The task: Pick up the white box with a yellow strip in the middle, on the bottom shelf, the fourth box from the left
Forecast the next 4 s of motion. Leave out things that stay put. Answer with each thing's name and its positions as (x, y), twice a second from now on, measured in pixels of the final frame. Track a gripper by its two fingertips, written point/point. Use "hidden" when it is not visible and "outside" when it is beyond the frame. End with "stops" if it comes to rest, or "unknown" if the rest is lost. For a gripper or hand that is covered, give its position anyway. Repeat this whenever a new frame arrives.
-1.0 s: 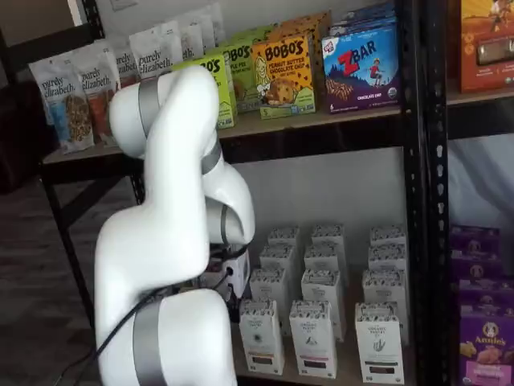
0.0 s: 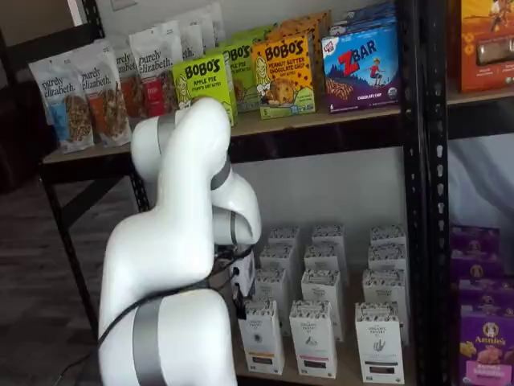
white box with yellow strip: (262, 337) (262, 337) (262, 337) (262, 337) (262, 337) (261, 336) (260, 335) (259, 340) (256, 346)
gripper: (241, 310)/(249, 287) (249, 310)/(256, 287) (255, 313)/(262, 290) (256, 318)/(263, 295) (258, 317)/(264, 298) (257, 318)/(262, 301) (256, 317)/(260, 304) (255, 320)/(259, 306) (252, 326)/(256, 312)

